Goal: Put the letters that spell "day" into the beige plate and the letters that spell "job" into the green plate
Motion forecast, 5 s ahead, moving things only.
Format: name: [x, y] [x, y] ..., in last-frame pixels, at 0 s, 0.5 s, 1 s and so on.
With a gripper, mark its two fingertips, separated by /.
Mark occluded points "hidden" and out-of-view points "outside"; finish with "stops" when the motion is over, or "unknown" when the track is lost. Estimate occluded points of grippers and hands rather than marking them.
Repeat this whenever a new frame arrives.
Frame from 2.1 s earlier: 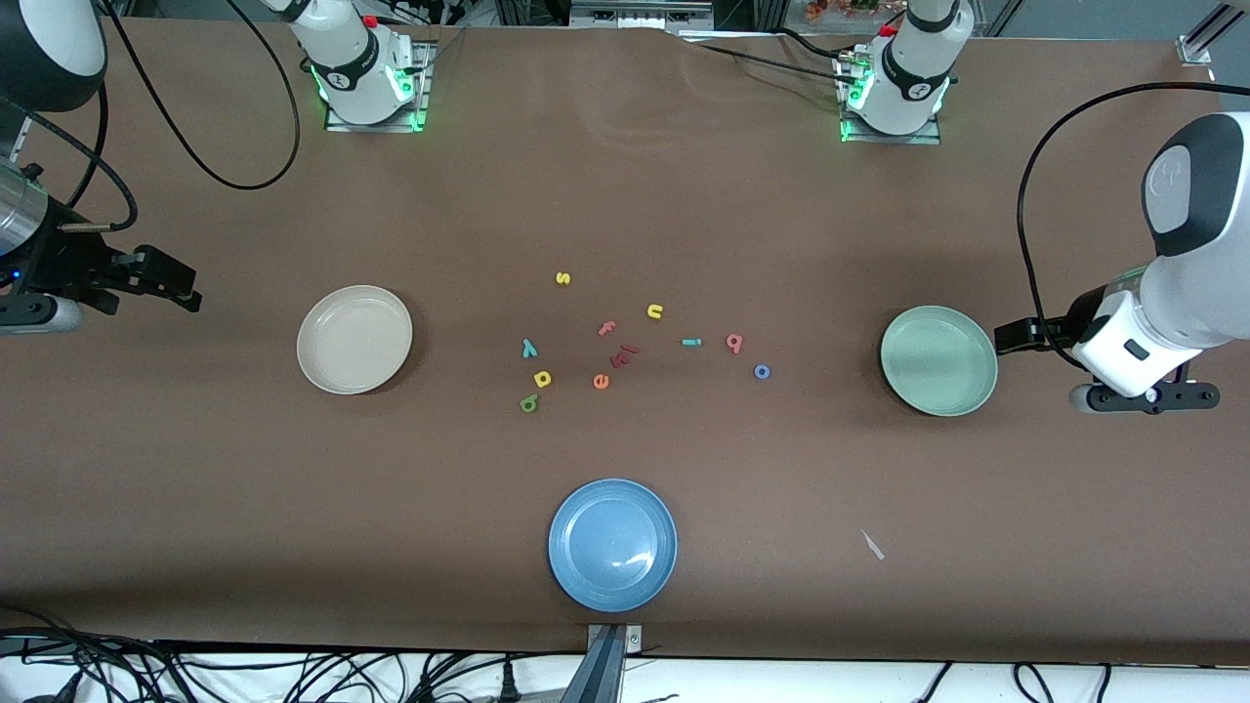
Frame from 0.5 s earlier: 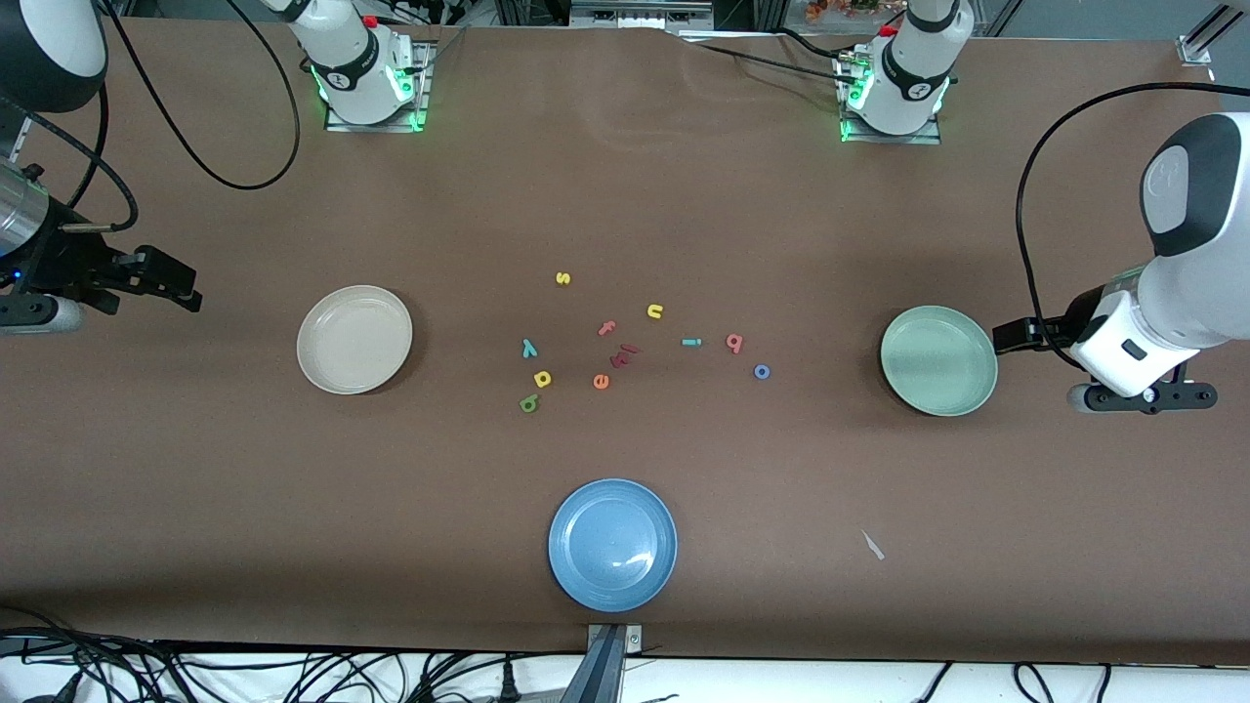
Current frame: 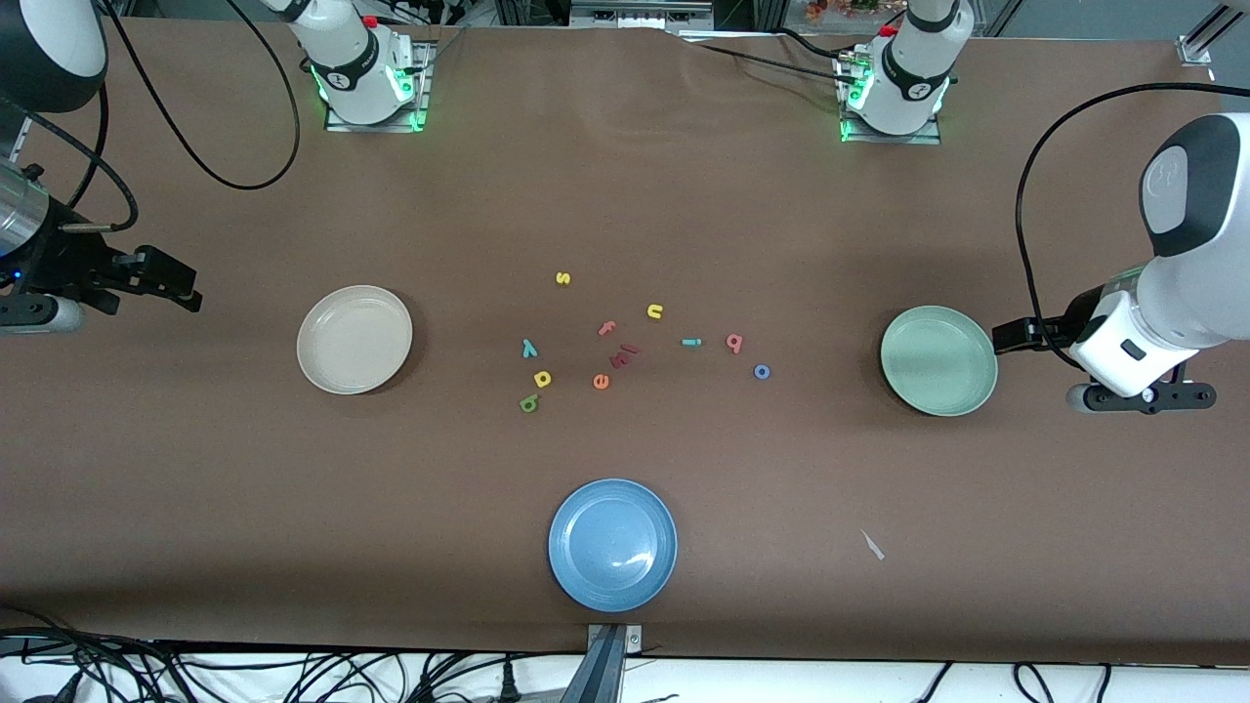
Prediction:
robot's left gripper: [998, 339]/[1067, 334] [997, 339]/[1066, 334] [944, 342]/[1010, 332] [826, 372]/[879, 348] [776, 378]/[819, 350] [741, 374]/[779, 350] [753, 375]/[785, 359] [752, 373]/[782, 360] [748, 370]/[772, 359] [749, 366]/[762, 361] [788, 349]/[801, 344]
robot's right gripper: [121, 307]/[195, 305] [121, 307]/[195, 305] [121, 307]/[196, 305] [121, 307]/[196, 305] [127, 304]/[201, 301] [237, 347]/[303, 347] [373, 376]/[423, 401] [481, 380]/[506, 405] [498, 392]/[518, 418] [508, 394]/[527, 419] [517, 388]/[536, 413]

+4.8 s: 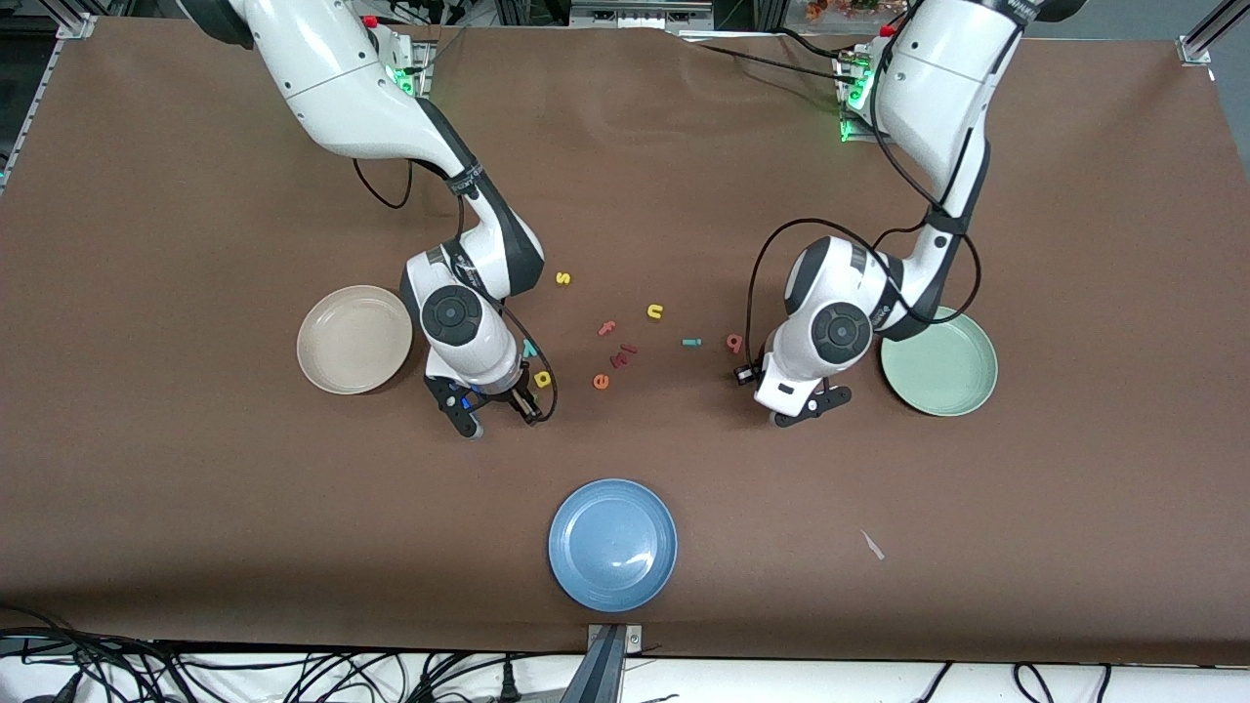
green letter: [529, 404] hidden hidden hidden hidden [363, 334] hidden [363, 334] stops
robot's left gripper: [754, 365]/[766, 360] [883, 342]/[898, 339] [943, 330]/[957, 329] [936, 336]/[966, 334] [882, 342]/[935, 335] [772, 340]/[821, 324] [724, 332]/[771, 316] [705, 328]/[749, 314] [710, 340]/[751, 328] [714, 339]/[745, 330] [720, 338]/[738, 333]
robot's right gripper: [514, 390]/[533, 415] [522, 385]/[540, 410] [526, 398]/[534, 409] [454, 379]/[465, 388] [363, 327]/[376, 334] [344, 309]/[378, 328] [410, 329]/[462, 342] [473, 364]/[527, 361] [513, 373]/[544, 365] [524, 381]/[553, 374] [536, 380]/[552, 375]

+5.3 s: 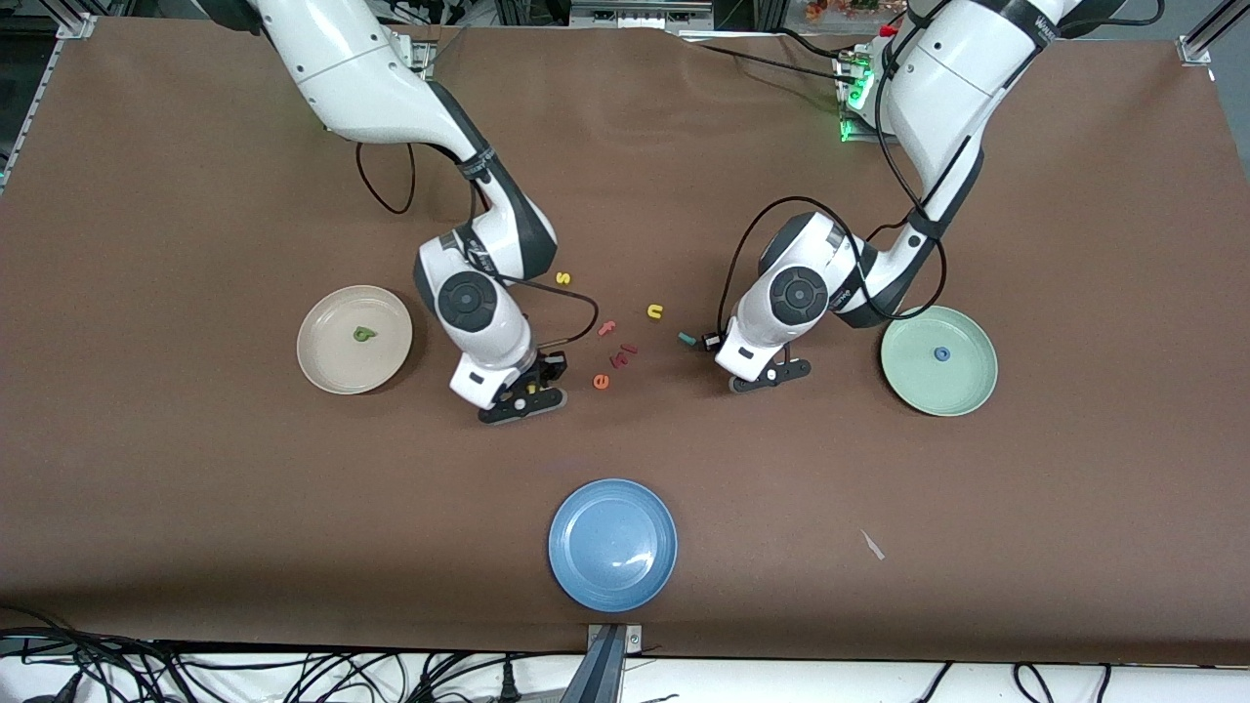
yellow letter: [535, 385] hidden hidden hidden hidden [328, 328] [328, 328] [328, 328] [328, 328] [328, 328] hidden
robot's left gripper: [722, 338]/[736, 334] [730, 339]/[743, 334] [854, 338]/[869, 335] [928, 329]/[945, 328] [896, 336]/[945, 333] [765, 330]/[816, 316] [684, 332]/[718, 298] [680, 352]/[701, 312] [682, 353]/[694, 328] [694, 354]/[695, 351] [805, 343]/[809, 341]
robot's right gripper: [529, 388]/[544, 384] [404, 367]/[420, 364] [326, 317]/[342, 316] [314, 327]/[340, 325] [334, 344]/[384, 336] [445, 346]/[488, 336] [508, 349]/[543, 346] [514, 356]/[542, 353] [524, 356]/[537, 355] [469, 366]/[483, 365] [373, 343]/[387, 342]

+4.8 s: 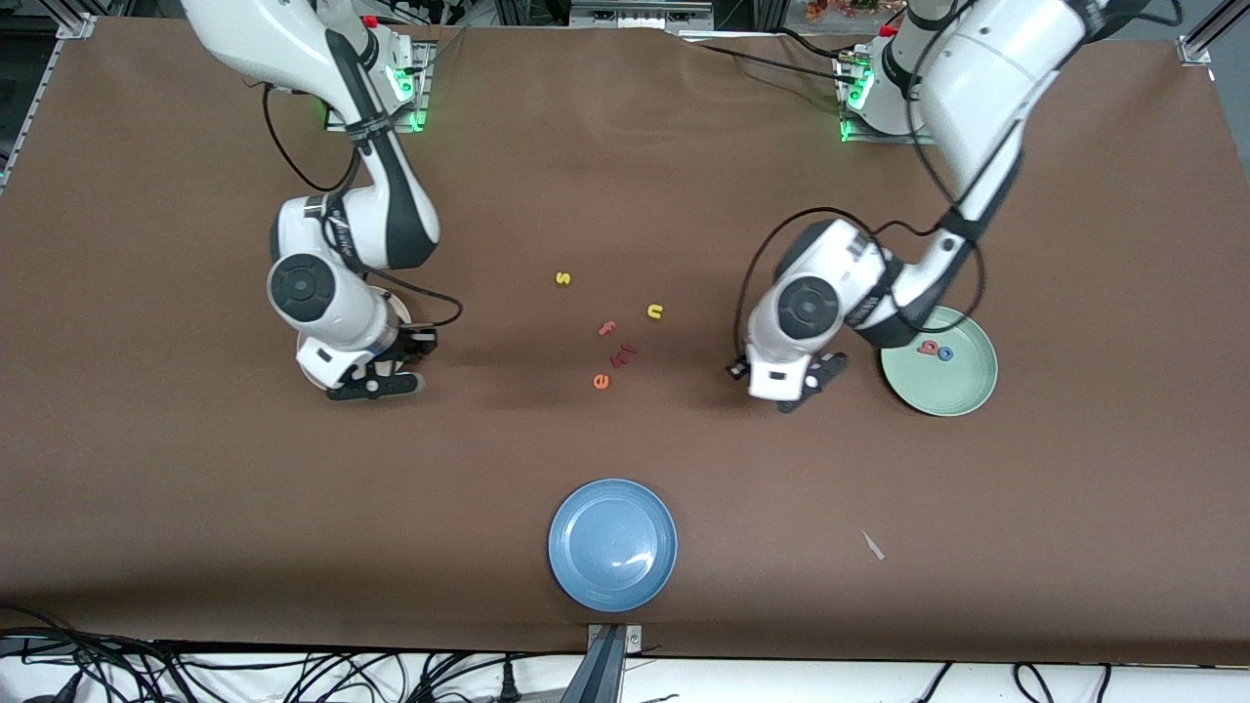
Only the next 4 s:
teal letter j: hidden [863, 326] hidden [920, 334] stops
robot's left gripper: [751, 352]/[754, 349] [869, 322]/[873, 320] [909, 319]/[919, 317] [922, 342]/[975, 334] [980, 345]/[1050, 340] [960, 350]/[1033, 353] [981, 343]/[1054, 348] [990, 345]/[1064, 355] [994, 344]/[1069, 355]
robot's right gripper: [405, 357]/[419, 355] [363, 336]/[378, 335] [358, 343]/[388, 340] [311, 349]/[370, 343] [202, 303]/[275, 297] [187, 320]/[263, 314] [120, 293]/[197, 288] [120, 260]/[199, 255] [118, 263]/[196, 257]

